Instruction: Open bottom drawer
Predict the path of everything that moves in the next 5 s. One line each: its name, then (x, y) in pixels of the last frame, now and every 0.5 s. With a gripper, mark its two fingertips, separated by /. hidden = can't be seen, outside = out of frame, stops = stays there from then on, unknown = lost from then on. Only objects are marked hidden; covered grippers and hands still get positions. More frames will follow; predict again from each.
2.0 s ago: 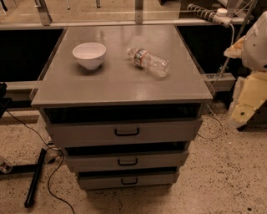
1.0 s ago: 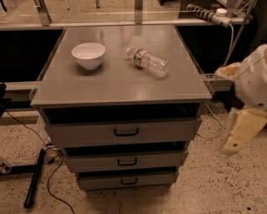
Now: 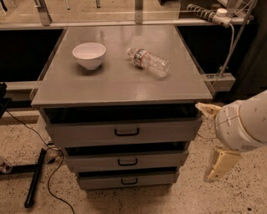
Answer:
robot gripper with yellow fingers: (196, 105)/(208, 181) (189, 118)/(202, 188) (183, 132)/(196, 196) (181, 145)/(193, 205) (180, 150)/(192, 208) (178, 154)/(188, 206) (177, 157)/(186, 206) (177, 161)/(184, 208) (174, 162)/(181, 207) (172, 163)/(177, 206) (171, 165)/(175, 205)

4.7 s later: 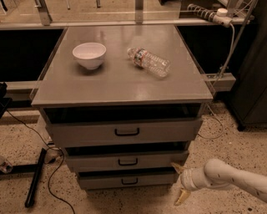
robot gripper with yellow fingers: (171, 163)/(176, 205) (170, 166)/(174, 206) (169, 169)/(172, 208) (167, 171)/(171, 210) (164, 171)/(169, 209) (160, 171)/(165, 208) (158, 169)/(162, 205) (157, 168)/(160, 201) (159, 168)/(159, 199) (160, 168)/(158, 196) (158, 168)/(156, 189)

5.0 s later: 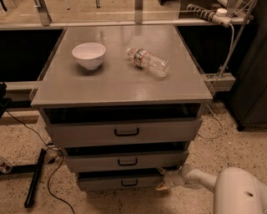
gray drawer with black handle: (128, 181) (128, 183) (128, 184) (128, 185) (128, 185) (128, 186) (128, 188) (127, 190) stops
robot gripper with yellow fingers: (158, 168)/(156, 189) (157, 173)/(156, 187) (157, 176)/(156, 188) (157, 177)/(157, 189) (158, 176)/(158, 191) (160, 177)/(160, 194) (162, 183)/(162, 198) (163, 188)/(163, 200) (163, 188)/(164, 200) (163, 188)/(164, 200) (164, 189)/(165, 209)

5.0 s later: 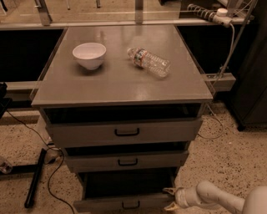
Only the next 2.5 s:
robot gripper with yellow fingers: (164, 189)/(165, 209) (165, 194)/(165, 208) (166, 197)/(166, 210) (167, 199)/(167, 212) (167, 199)/(169, 212) (168, 198)/(170, 212)

